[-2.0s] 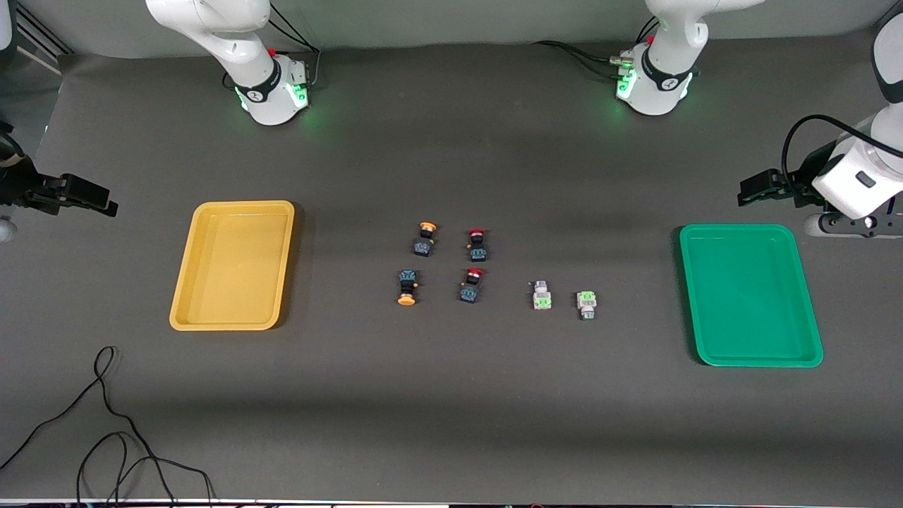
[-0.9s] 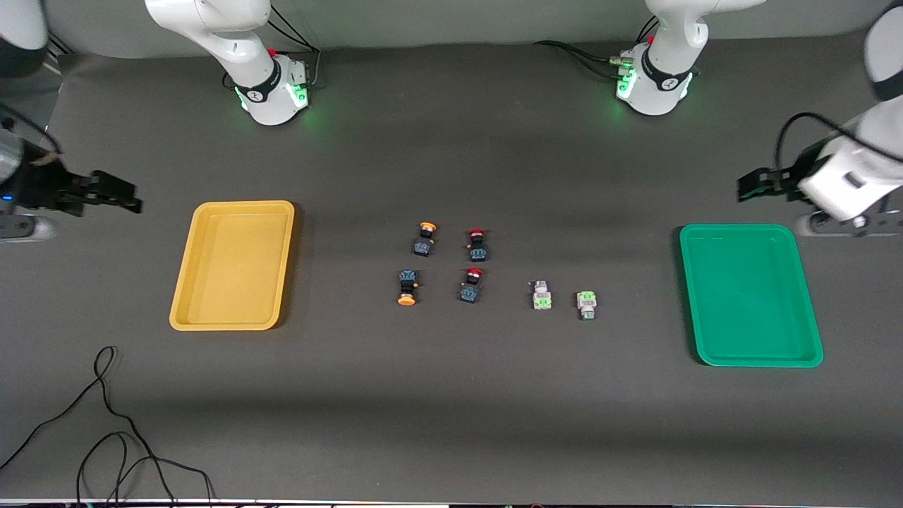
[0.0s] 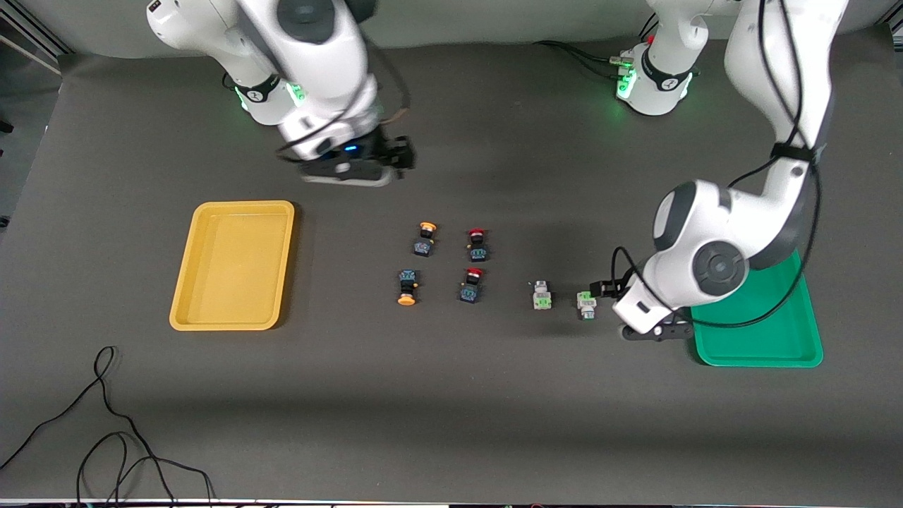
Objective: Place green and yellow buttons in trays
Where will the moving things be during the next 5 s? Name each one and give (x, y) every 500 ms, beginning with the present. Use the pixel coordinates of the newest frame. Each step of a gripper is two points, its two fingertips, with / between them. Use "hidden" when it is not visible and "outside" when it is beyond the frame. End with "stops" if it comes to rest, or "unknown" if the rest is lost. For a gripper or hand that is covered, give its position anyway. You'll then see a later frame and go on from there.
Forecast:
yellow-capped black button: (425, 238) (425, 238) (426, 238) (429, 239) (429, 241) (385, 237) (257, 238) (184, 254) (202, 267) (211, 272) (212, 272)
green and white button: (587, 303) hidden hidden hidden hidden hidden (674, 280) (755, 280) (776, 284) (764, 284) (762, 284)
robot's left gripper: (598, 294)/(636, 292) (566, 305)/(599, 303) (568, 307)/(589, 306) (571, 307)/(587, 306) (572, 307)/(588, 305) (589, 297)/(606, 295) (658, 275)/(679, 271) (758, 272)/(781, 271) (755, 282)/(775, 283) stops
robot's right gripper: (353, 171)/(400, 175) (381, 203)/(423, 207) (396, 234)/(432, 240) (403, 241)/(432, 247) (409, 253)/(424, 256) (391, 244)/(408, 248) (232, 258)/(251, 258) (167, 271)/(184, 268) (200, 280)/(214, 276) (180, 288)/(214, 278) (192, 281)/(235, 277)

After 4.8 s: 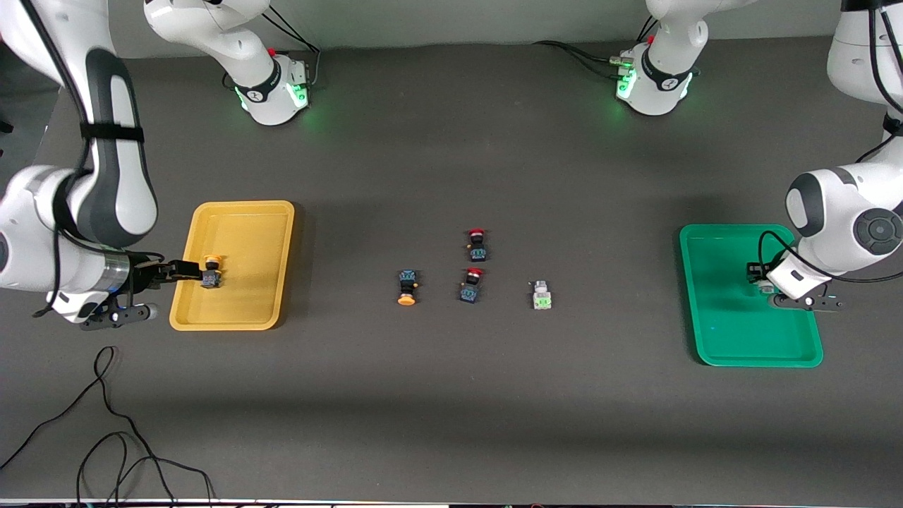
yellow-capped black button: (408, 288) (408, 288) (408, 288) (408, 288) (406, 287) (394, 284) (320, 271) (271, 266) (257, 270) stops
green and white button: (542, 295) (542, 295) (542, 295) hidden hidden hidden hidden hidden (653, 257) (675, 267) (696, 277)
robot's left gripper: (752, 280)/(771, 281) (747, 277)/(788, 279) (703, 269)/(746, 268) (585, 281)/(626, 276) (529, 299)/(566, 293) (521, 300)/(555, 294) (535, 302)/(550, 300) (562, 292)/(580, 288) (650, 268)/(671, 262) (728, 277)/(750, 274) (715, 293)/(734, 291)
robot's right gripper: (160, 283)/(200, 276) (273, 278)/(317, 279) (381, 288)/(422, 291) (385, 298)/(421, 303) (396, 299)/(414, 301) (395, 296)/(411, 298) (310, 279)/(329, 279) (214, 279)/(230, 277) (252, 279)/(266, 277) (224, 286)/(258, 279) (182, 270)/(224, 259)

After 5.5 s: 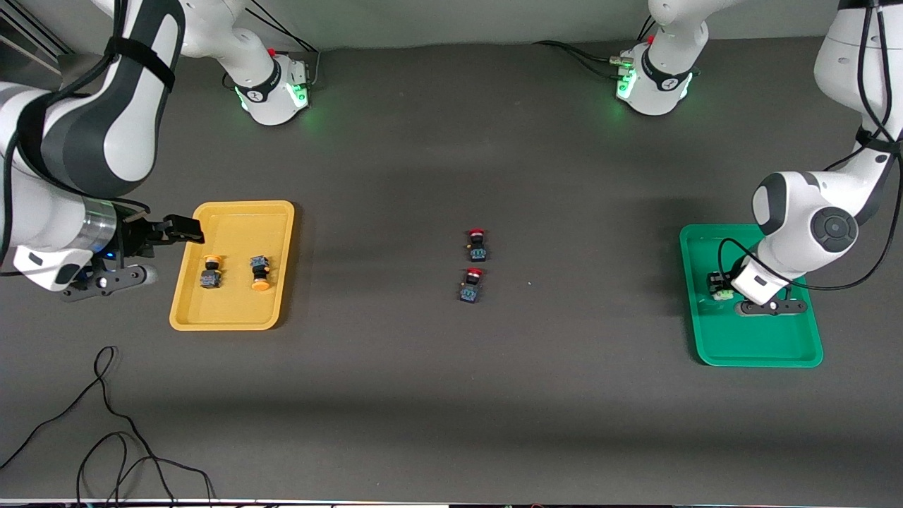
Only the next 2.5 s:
robot's left gripper: (713, 291)/(729, 291) (713, 290)/(751, 288) (750, 247)/(802, 245) (799, 213)/(865, 210) (804, 208)/(869, 206) (789, 205)/(854, 204)
robot's right gripper: (153, 251)/(200, 238) (136, 237)/(186, 228) (101, 214)/(153, 206) (71, 199)/(123, 192) (56, 201)/(110, 196) (56, 201)/(110, 197)

